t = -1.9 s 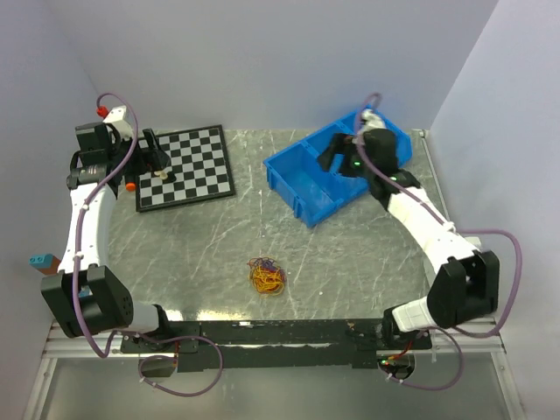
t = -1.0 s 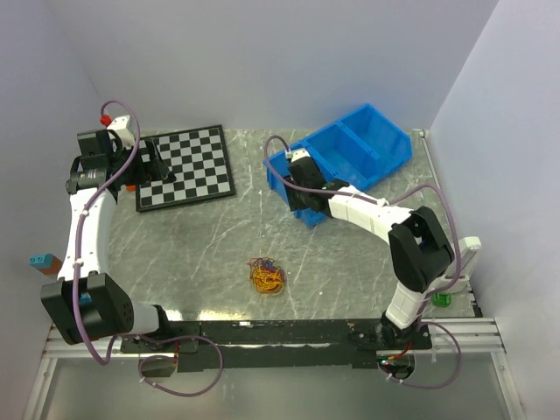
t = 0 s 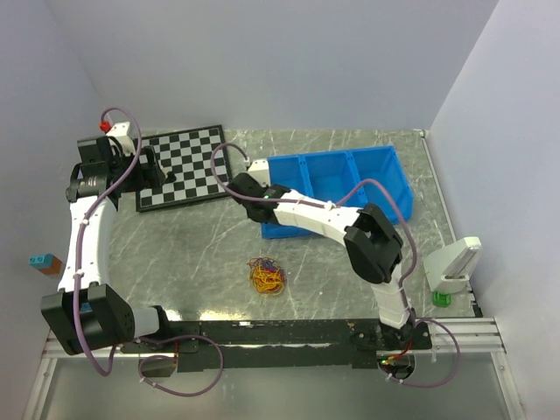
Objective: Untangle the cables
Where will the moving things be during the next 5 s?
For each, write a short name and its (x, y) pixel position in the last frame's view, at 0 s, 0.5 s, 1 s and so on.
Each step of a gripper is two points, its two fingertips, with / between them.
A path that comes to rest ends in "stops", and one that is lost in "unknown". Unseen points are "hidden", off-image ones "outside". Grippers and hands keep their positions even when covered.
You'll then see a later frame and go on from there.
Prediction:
blue three-compartment bin: (335, 191) (325, 196) stops
tangled multicolored cable bundle: (267, 276) (267, 276) (265, 276) (265, 277) (268, 281) (270, 283) (271, 283) (260, 273) (256, 274) (252, 274) (248, 272)
thin red cable: (265, 271) (265, 271) (264, 271) (263, 272) (266, 276) (268, 278) (269, 278) (258, 268) (252, 269) (249, 269) (244, 267)
thin yellow-orange cable: (267, 278) (267, 278) (265, 278) (264, 279) (267, 283) (269, 286) (270, 286) (260, 276) (255, 276) (251, 276) (247, 274)
robot's left gripper: (134, 180)/(164, 176) (151, 193)/(179, 195) (215, 224)/(234, 240) (238, 236)/(253, 255) (246, 246)/(258, 266) (256, 256)/(263, 276) (261, 271)/(261, 271) (252, 260)/(252, 260) (240, 265)/(240, 265) (234, 266)/(234, 266) (229, 267)/(229, 267)
robot's right gripper: (260, 208)/(263, 208) (245, 213)/(264, 210) (286, 272)/(301, 266) (274, 275)/(274, 275) (282, 284)/(282, 284) (281, 284)/(281, 284) (285, 287)/(285, 287) (284, 288)/(295, 281) (279, 294)/(290, 285) (267, 288)/(274, 281) (263, 279)/(264, 278)

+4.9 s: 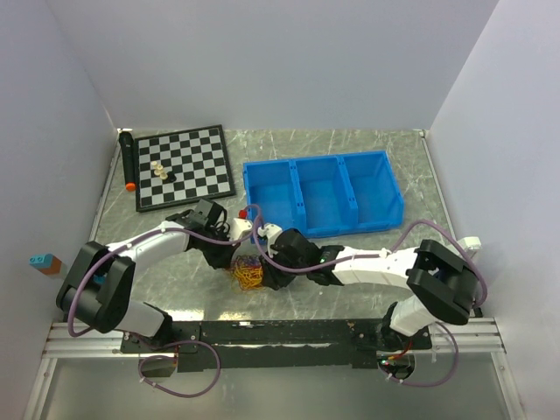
tangled multicolored cable bundle: (248, 272) (244, 270) (241, 270) (241, 270) (238, 269) (225, 264) (215, 261) stops
thin red cable: (245, 267) (240, 266) (237, 265) (236, 265) (234, 264) (221, 259) (210, 256) stops
thin yellow-orange cable: (248, 275) (243, 273) (240, 272) (240, 272) (238, 271) (224, 266) (214, 262) stops
robot's left gripper: (230, 267)/(230, 267) (225, 264)/(225, 264) (222, 261)/(222, 261) (221, 263)/(221, 263) (221, 263)/(221, 263) (208, 256)/(208, 256) (198, 252)/(198, 252) (197, 261)/(197, 261) stops
robot's right gripper: (263, 282)/(268, 278) (270, 278)/(270, 278) (259, 281)/(270, 271) (249, 272)/(255, 267) (249, 265)/(250, 265) (267, 268)/(267, 268) (264, 271)/(276, 265) (221, 263)/(232, 257) (223, 261)/(224, 260) (240, 261)/(240, 261) (243, 262)/(251, 259)

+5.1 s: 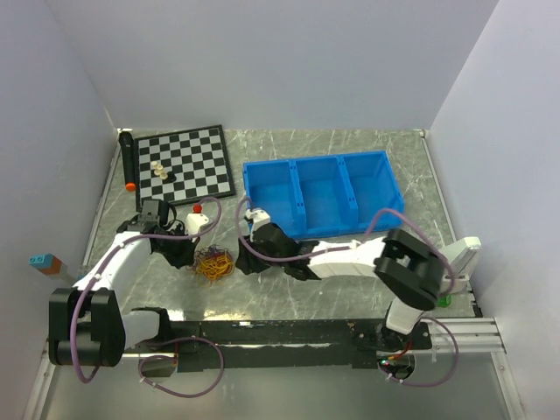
tangled multicolored cable bundle: (214, 264) (213, 264) (220, 265) (227, 267) (239, 262) (242, 240) (245, 247) (246, 250) (279, 246) (377, 283) (410, 286)
thin red cable: (210, 260) (208, 260) (210, 262) (212, 263) (218, 257) (217, 239) (214, 249) (207, 250) (179, 252) (165, 277) (177, 253)
thin yellow-orange cable: (213, 266) (212, 266) (218, 268) (224, 269) (228, 260) (223, 241) (219, 247) (216, 248) (211, 254) (194, 263) (193, 260)
robot's left gripper: (193, 262)/(193, 262) (194, 263)/(194, 263) (194, 263)/(194, 263) (193, 262)/(193, 262) (184, 256)/(184, 256) (162, 236)/(162, 236) (156, 253)/(156, 253) (142, 253)/(142, 253) (133, 257)/(133, 257) (142, 245)/(142, 245) (165, 214)/(165, 214)
robot's right gripper: (236, 264)/(246, 259) (220, 260)/(227, 256) (223, 258)/(223, 258) (245, 260)/(245, 260) (290, 260)/(290, 260) (351, 235)/(351, 235) (408, 213)/(408, 213) (441, 208)/(441, 208) (518, 195)/(518, 195) (507, 198)/(507, 198) (365, 195)/(365, 195)

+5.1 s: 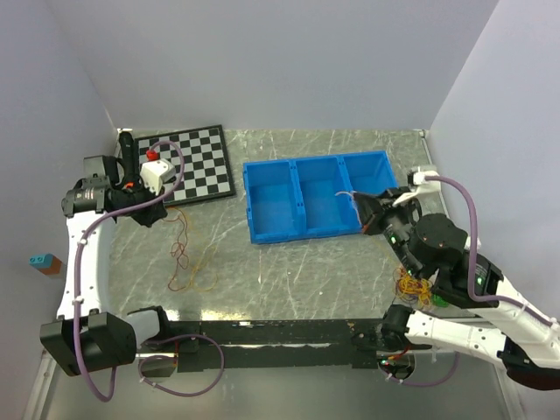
tangled multicolored cable bundle: (416, 287) (365, 275) (338, 272) stops
thin red cable: (178, 249) (179, 237) (185, 226) (187, 225) (188, 229) (190, 235) (191, 248) (214, 241) (208, 233) (210, 231) (210, 228)
thin yellow-orange cable: (193, 260) (194, 247) (201, 224) (204, 222) (202, 222) (204, 223) (224, 226) (237, 193) (261, 198) (292, 180) (328, 171)
robot's left gripper: (167, 214)/(167, 214) (169, 204)/(169, 204) (171, 187)/(171, 187) (175, 190)/(175, 190) (176, 194)/(176, 194) (175, 195)/(175, 196) (176, 205)/(185, 212) (201, 232)/(209, 241) (222, 234)/(229, 244) (222, 230)/(222, 230) (214, 178)/(223, 189)
robot's right gripper: (352, 193)/(352, 193) (311, 183)/(311, 183) (285, 249)/(295, 243) (233, 247)/(251, 226) (199, 242)/(214, 222) (202, 219)/(202, 219) (227, 211)/(227, 211) (245, 173)/(245, 173) (260, 169)/(260, 169) (307, 144)/(307, 144) (339, 131)/(339, 131)

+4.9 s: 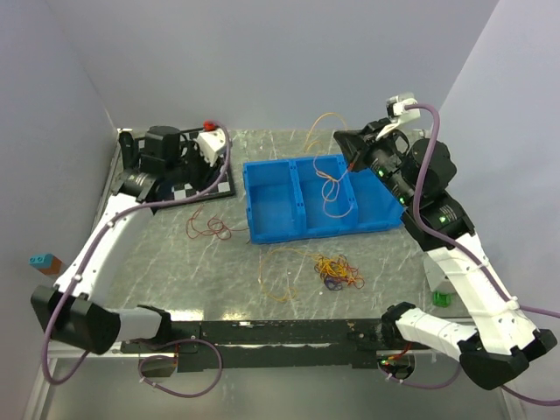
thin red cable: (210, 228) (210, 228) (212, 225) (216, 219) (262, 167) (274, 190) (278, 204) stops
thin yellow-orange cable: (329, 171) (323, 171) (322, 182) (323, 197) (320, 202) stops
robot's left gripper: (216, 170)/(223, 178) (211, 219)/(221, 231) (217, 224)/(219, 226) (219, 199)/(219, 199) (251, 128)/(251, 128) (277, 140)/(277, 140) (269, 160)/(271, 162) (257, 167)/(272, 184) (281, 238)/(287, 260) (315, 237)/(316, 260) (316, 255)/(316, 260)
robot's right gripper: (336, 132)/(336, 132) (336, 129)/(336, 129) (331, 131)/(331, 131) (324, 172)/(336, 172) (319, 184)/(338, 186) (330, 181)/(349, 184) (337, 195)/(357, 199) (330, 243)/(351, 246) (333, 271)/(351, 274) (341, 270)/(356, 274) (349, 269)/(362, 273)

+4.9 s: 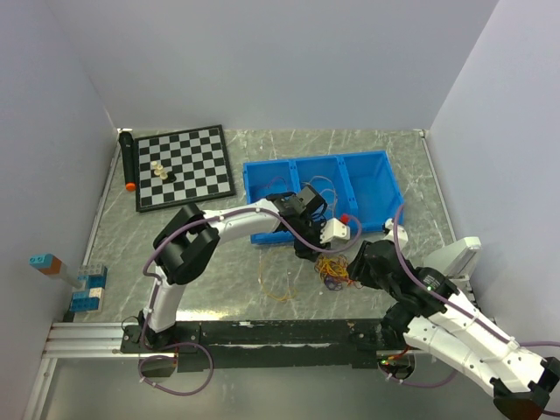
tangled multicolored cable bundle: (334, 271) (322, 270) (298, 275) (281, 278) (281, 278) (280, 278) (280, 278) (281, 277) (282, 277) (270, 241) (236, 222)
robot's left gripper: (316, 252)/(316, 262) (302, 263)/(302, 263) (275, 273)/(275, 273) (265, 269)/(265, 275) (249, 271)/(251, 280) (241, 275)/(244, 284) (242, 270)/(244, 277) (229, 267)/(232, 278) (228, 277)/(228, 277) (199, 192)/(199, 192) (166, 175)/(166, 175)
robot's right gripper: (349, 269)/(362, 273) (345, 271)/(359, 275) (321, 270)/(338, 273) (306, 274)/(322, 275) (302, 274)/(312, 275) (305, 275)/(305, 275) (305, 274)/(305, 274) (307, 273)/(307, 273) (308, 272)/(308, 272) (323, 263)/(323, 263) (337, 265)/(337, 265)

